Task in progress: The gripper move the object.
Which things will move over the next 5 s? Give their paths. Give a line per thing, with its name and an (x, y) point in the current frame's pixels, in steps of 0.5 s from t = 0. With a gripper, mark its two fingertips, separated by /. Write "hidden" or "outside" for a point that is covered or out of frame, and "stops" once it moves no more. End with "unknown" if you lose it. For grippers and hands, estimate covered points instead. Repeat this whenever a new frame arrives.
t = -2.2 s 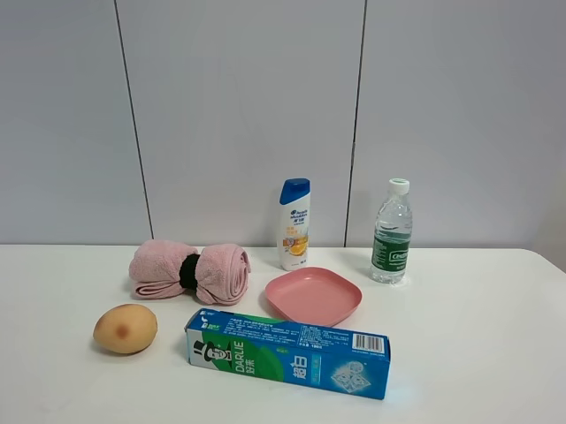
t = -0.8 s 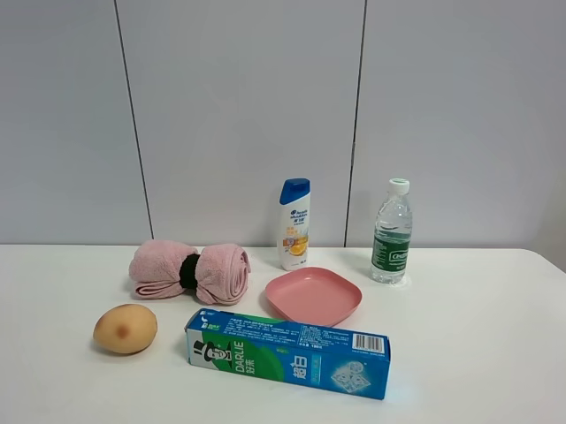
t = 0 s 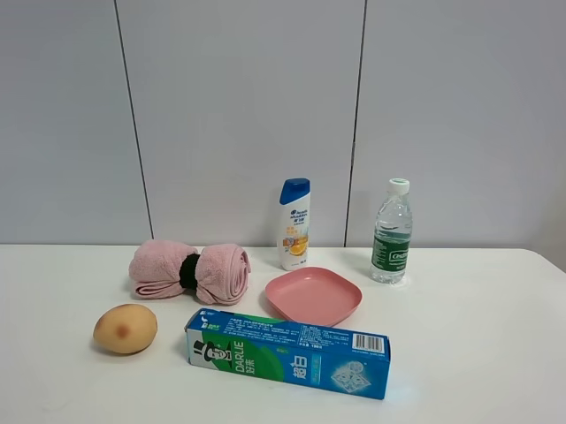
rolled pink towel with black band: (190, 272) (190, 272) (190, 272) (190, 272) (190, 272) (190, 272) (190, 272) (190, 272) (190, 272) (190, 272) (186, 256)
black robot gripper: outside outside (110, 231)/(98, 140) (134, 229)/(128, 146) (174, 231)/(175, 161) (194, 254)/(195, 189) (193, 269)/(196, 209) (193, 290)/(196, 235) (191, 297)/(194, 254) (192, 293)/(193, 266) (190, 269)/(189, 253)

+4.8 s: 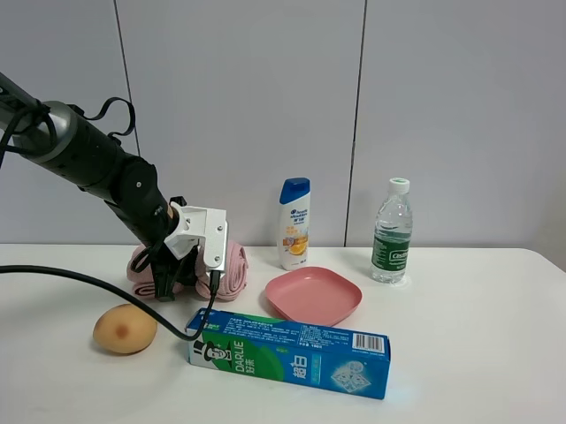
rolled pink towel with black band: (187, 269) (184, 226) (237, 143) (355, 95) (403, 151) (418, 244) (433, 288) (451, 315) (453, 323) (450, 314) (451, 311)
black robot gripper: (190, 283)/(191, 267) (191, 238)/(186, 223) (256, 160)/(240, 144) (384, 86)/(359, 87) (408, 135)/(383, 140) (418, 227)/(393, 232) (436, 271)/(410, 278) (455, 299)/(429, 305) (460, 306)/(429, 314) (475, 291)/(409, 310) (480, 253)/(391, 272)

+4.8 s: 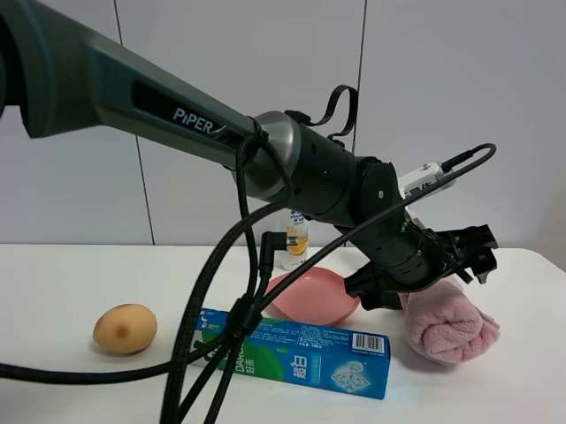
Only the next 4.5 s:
rolled pink towel with black band: (447, 309) (457, 315) (467, 321) stops
black robot gripper: (484, 283)/(397, 308) (475, 208)/(382, 216) (466, 134)/(366, 125) (320, 93)/(244, 79) (136, 84)/(62, 67) outside outside outside outside outside

